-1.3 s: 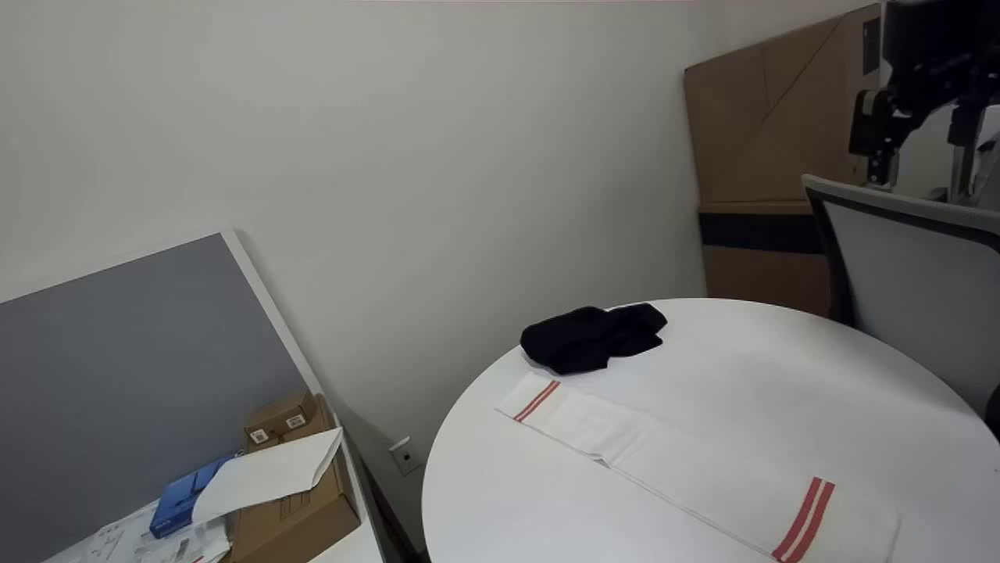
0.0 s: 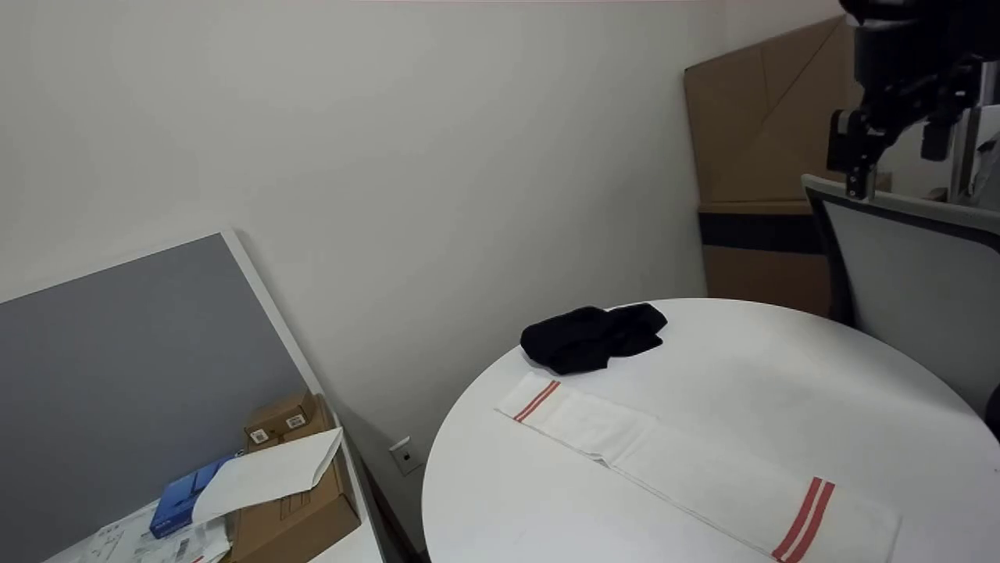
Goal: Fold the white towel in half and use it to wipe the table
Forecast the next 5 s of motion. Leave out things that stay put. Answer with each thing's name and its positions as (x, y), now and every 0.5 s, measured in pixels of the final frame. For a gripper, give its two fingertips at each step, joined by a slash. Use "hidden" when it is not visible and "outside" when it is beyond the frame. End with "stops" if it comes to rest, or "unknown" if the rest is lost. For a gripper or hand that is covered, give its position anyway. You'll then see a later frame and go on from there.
gripper: (933, 156)/(865, 197) (864, 177)/(801, 214) (786, 188)/(719, 216) (712, 218)/(645, 231) (691, 237)/(626, 246) (698, 269)/(636, 269) (710, 303)/(652, 296) (737, 347)/(682, 341) (713, 359)/(662, 352) (677, 336)/(627, 331) (680, 337)/(629, 332)

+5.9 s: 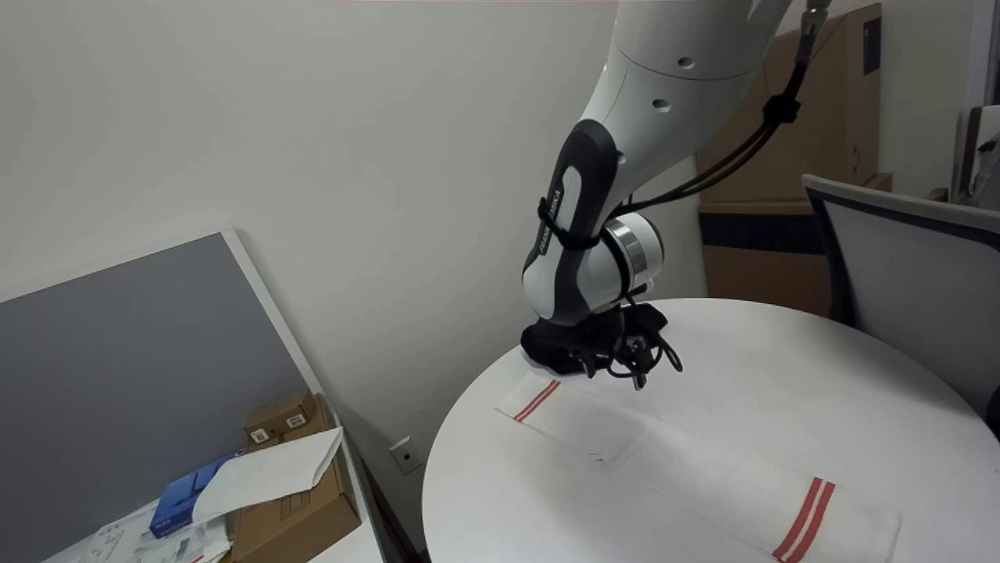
white towel with red stripes: (703, 475) (703, 475) (703, 475) (699, 474) (668, 448) (625, 409) (603, 367) (598, 308) (607, 291) (645, 332) (707, 453)
gripper: (639, 386)/(594, 376) (638, 424)/(594, 411) (647, 453)/(603, 441) (646, 460)/(619, 452) (618, 432)/(615, 432) (579, 352)/(575, 352) (568, 298)/(565, 298) (577, 235)/(574, 234) (583, 201)/(579, 200) (627, 244)/(622, 244) (700, 365)/(693, 365)

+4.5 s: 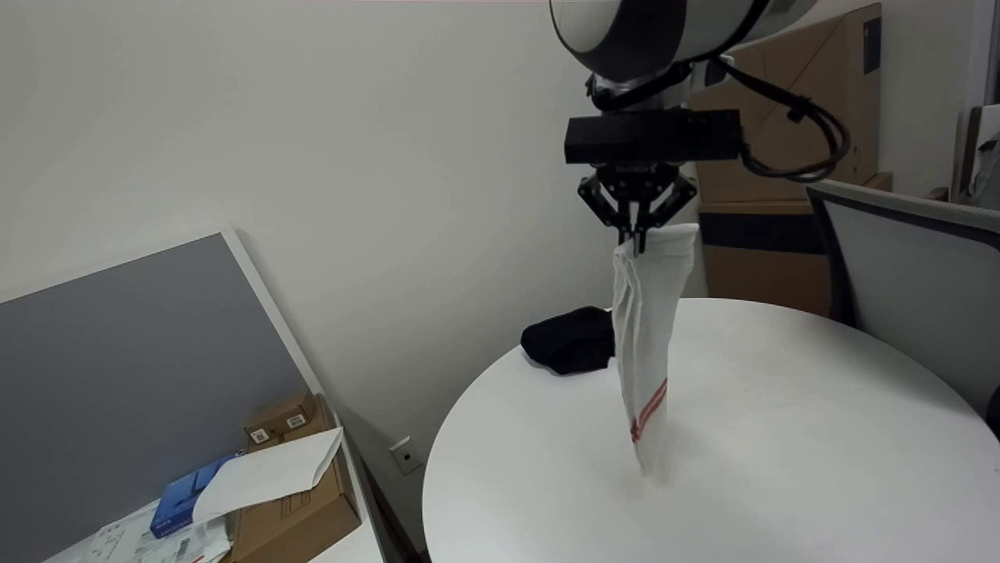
white towel with red stripes: (648, 336) (711, 461) (740, 487) (755, 490) (757, 487) (741, 510) (745, 519) (750, 527) stops
gripper: (631, 251)/(626, 251) (705, 371)/(698, 372) (785, 409)/(778, 411) (823, 414)/(817, 417) (791, 385)/(787, 388) (721, 437)/(718, 440) (711, 502)/(708, 505) (771, 533)/(746, 557) (762, 493)/(712, 542) (738, 448)/(701, 498) (738, 464)/(706, 519)

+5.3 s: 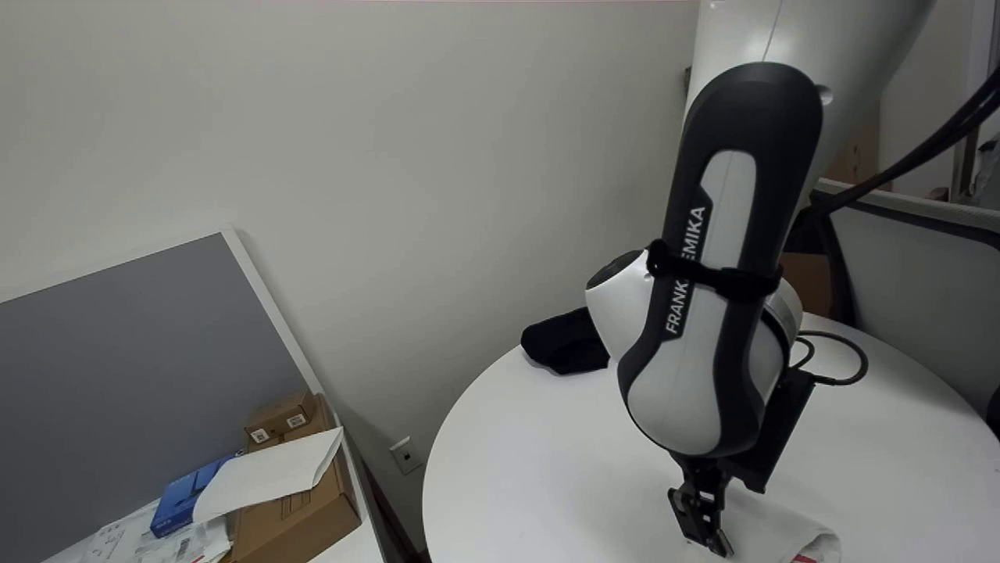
white towel with red stripes: (753, 533) (753, 533) (753, 533) (733, 517) (708, 492) (688, 465) (740, 436) (746, 497) (692, 471) (684, 435) (734, 437)
gripper: (753, 490)/(724, 549) (801, 526)/outside (808, 556)/outside (782, 535)/(769, 561) (744, 525)/(739, 530) (711, 472)/(706, 475) (774, 438)/(768, 441) (774, 517)/(767, 519) (690, 520)/(684, 523) (703, 435)/(697, 436) (766, 443)/(759, 444)

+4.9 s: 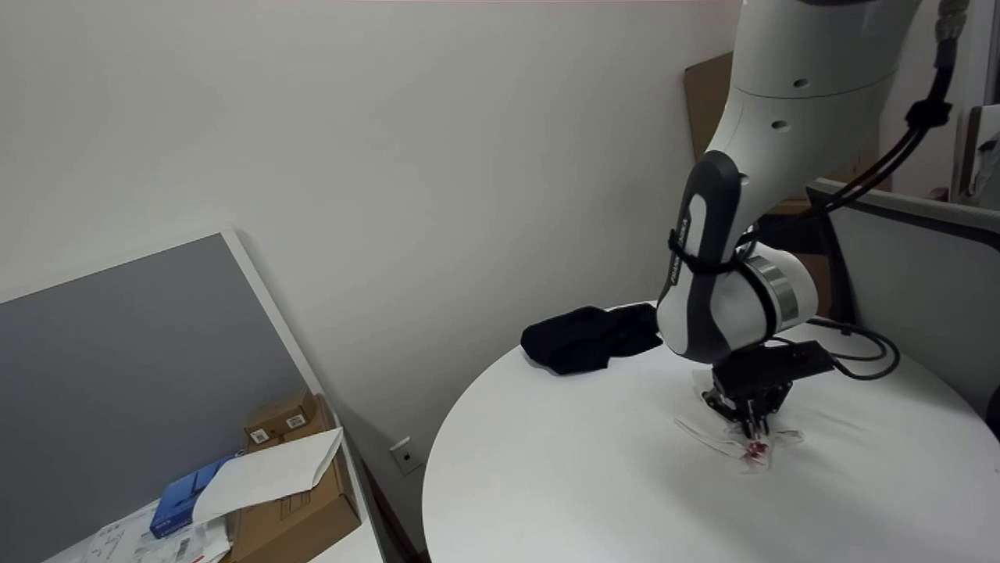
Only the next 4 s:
white towel with red stripes: (736, 424) (713, 493) (645, 446) (700, 403) (726, 468) (688, 525) (697, 474) (702, 455) (703, 450)
gripper: (759, 434)/(753, 435) (728, 517)/(721, 520) (653, 461)/(647, 462) (722, 409)/(716, 410) (759, 469)/(753, 471) (708, 542)/(702, 545) (718, 476)/(710, 479) (721, 437)/(686, 447) (698, 358)/(639, 371)

